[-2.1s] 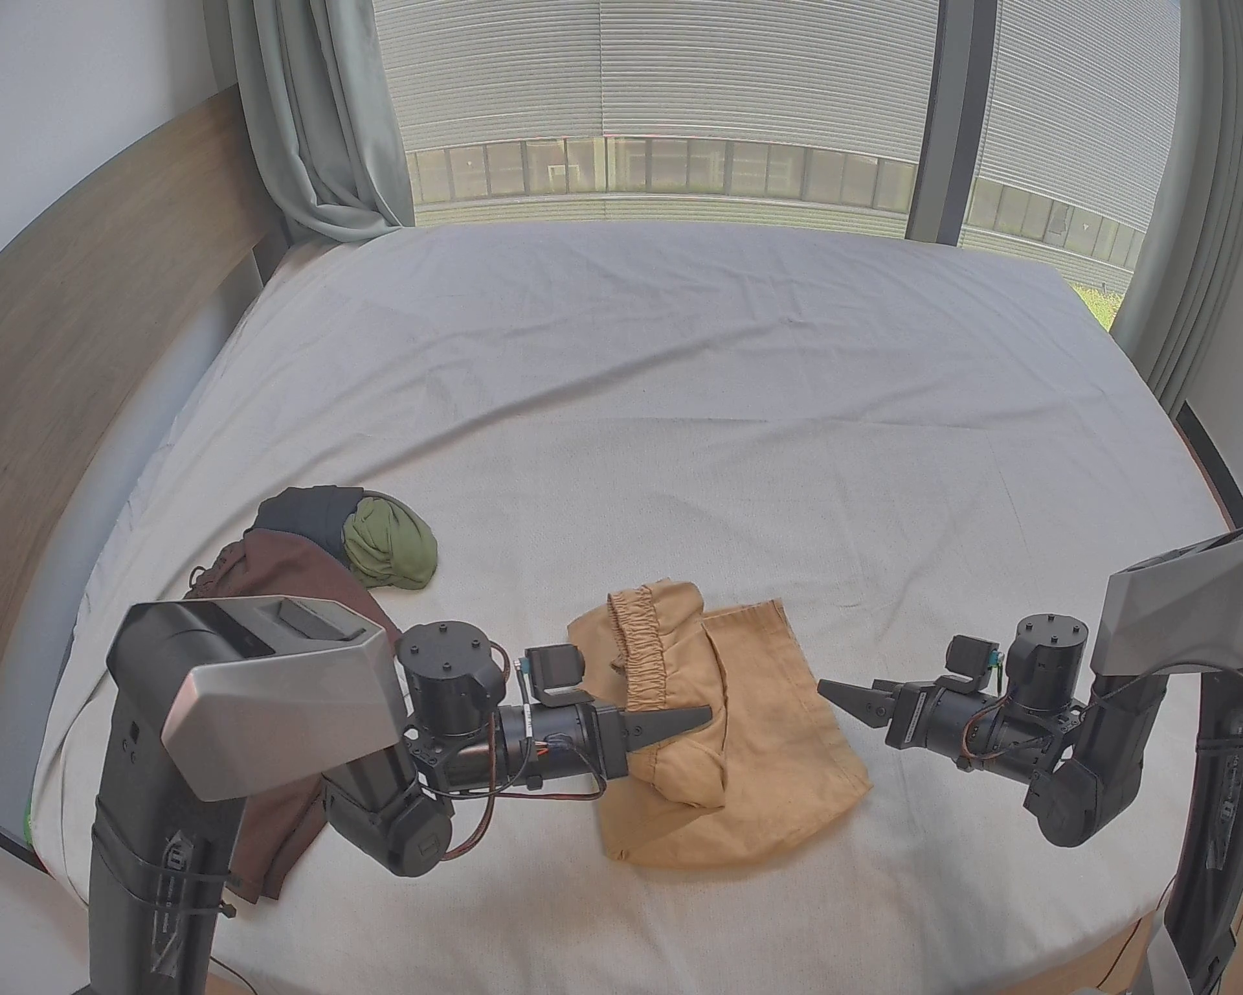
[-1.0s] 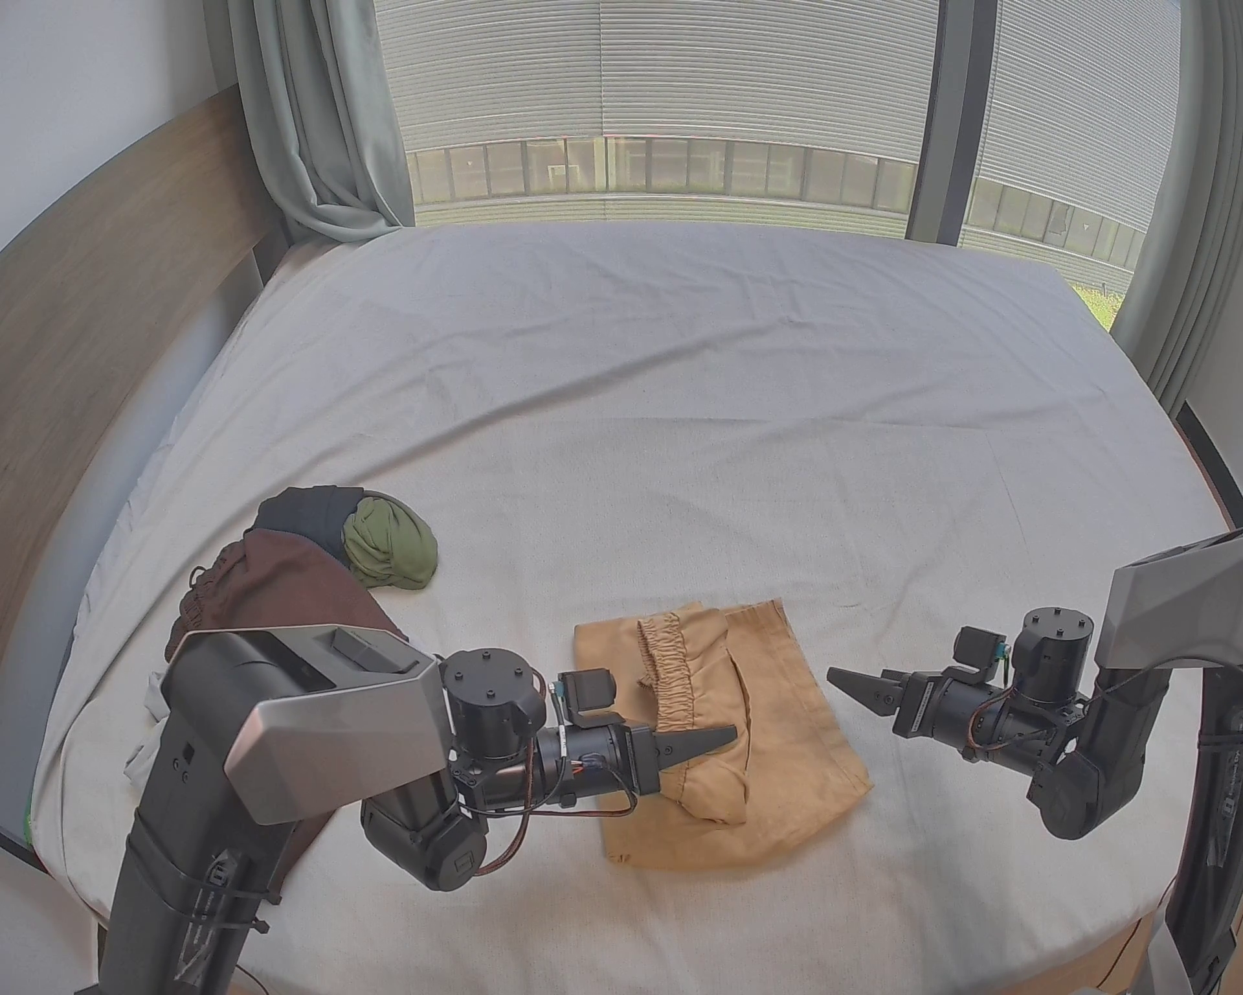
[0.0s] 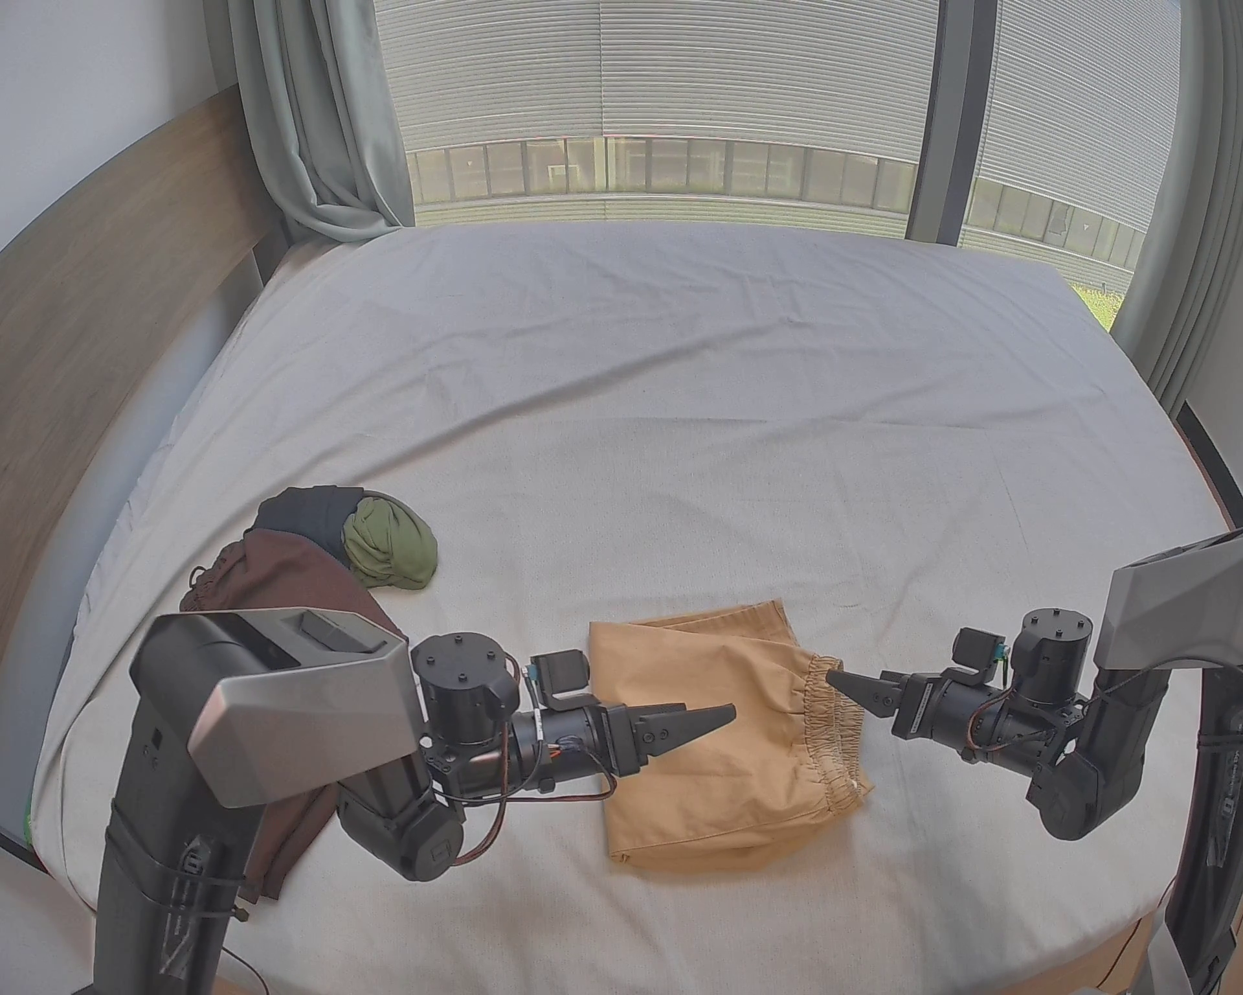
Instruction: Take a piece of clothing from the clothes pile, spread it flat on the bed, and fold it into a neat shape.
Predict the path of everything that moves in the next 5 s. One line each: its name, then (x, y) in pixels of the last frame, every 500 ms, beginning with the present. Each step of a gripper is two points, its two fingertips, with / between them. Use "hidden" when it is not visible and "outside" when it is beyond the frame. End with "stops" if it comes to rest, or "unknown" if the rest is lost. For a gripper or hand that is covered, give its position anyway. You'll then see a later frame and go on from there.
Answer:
robot's left gripper: (677, 702)/(725, 708) (598, 655)/(640, 661) (432, 631)/(445, 643) (360, 661)/(380, 724) (356, 715)/(385, 813) (352, 715)/(378, 807) (356, 715)/(385, 806) (358, 721)/(387, 810) (358, 721)/(387, 811) (357, 720)/(387, 810) (348, 716)/(378, 804)
robot's right gripper: (832, 670)/(885, 671) (829, 674)/(882, 673) (825, 675)/(879, 673) (816, 684)/(876, 678) (832, 694)/(891, 689) (833, 742)/(892, 735) (784, 785)/(840, 783) (772, 785)/(825, 782) (792, 791)/(806, 790) (790, 782)/(804, 781) (783, 753)/(795, 751)

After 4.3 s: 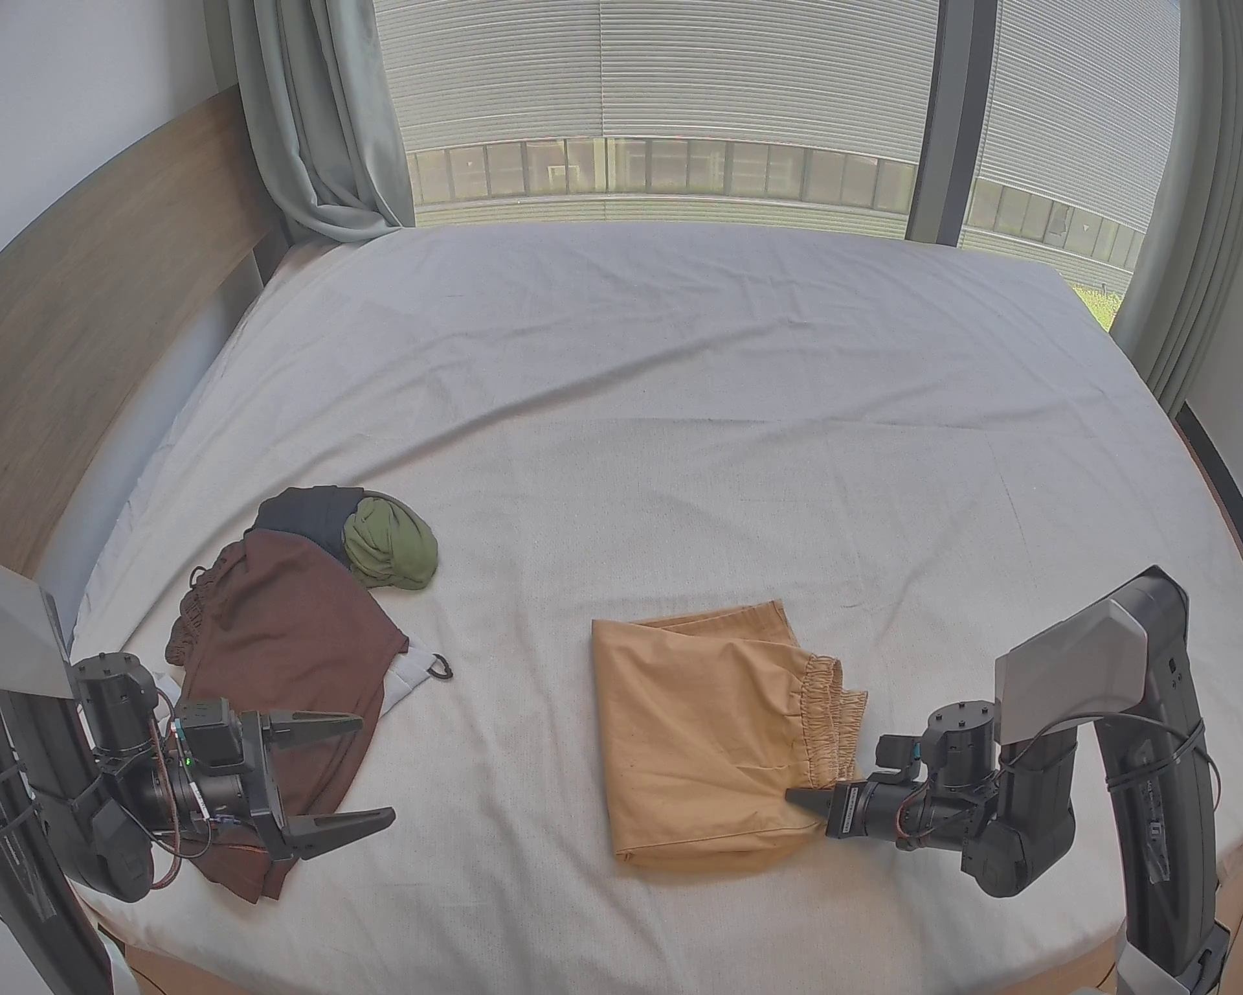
tan shorts: (723, 736) (720, 724) (718, 711) (716, 683) (714, 633) (709, 588) (698, 552) (688, 518) (669, 539) (692, 579) (703, 592)
robot's right gripper: (792, 789)/(805, 788) (782, 766)/(795, 765) (776, 728)/(788, 725) (770, 669)/(781, 666) (760, 612)/(771, 609) (751, 527)/(761, 528) (726, 459)/(737, 462) (721, 463)/(732, 466) (696, 483)/(708, 486) (752, 553)/(763, 556) (759, 615)/(770, 617)

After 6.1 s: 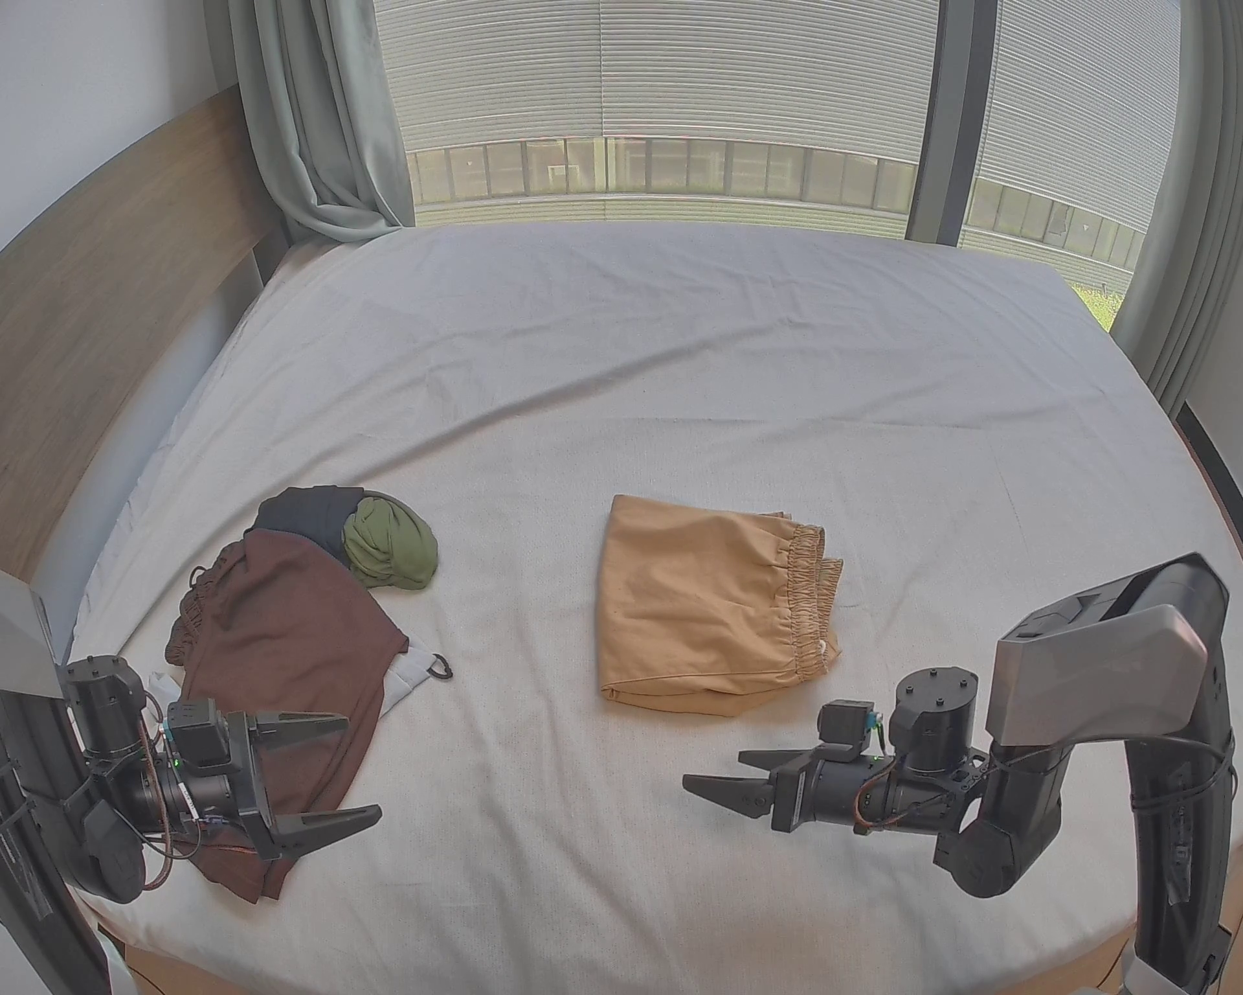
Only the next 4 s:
robot's left gripper: (344, 721)/(374, 808) (344, 720)/(374, 808) (349, 727)/(378, 814) (369, 735)/(396, 837) (397, 765)/(409, 929) (299, 885)/outside (142, 847)/(240, 973) (69, 820)/(167, 888) (91, 830)/(200, 924)
robot's right gripper: (685, 768)/(740, 745) (698, 595)/(746, 597) (741, 610)/(785, 619) (783, 577)/(829, 581) (972, 614)/(1017, 577) (1130, 707)/(1161, 641) (1151, 829)/(1215, 766) (1177, 824)/(1241, 783) (1179, 823)/(1242, 783)

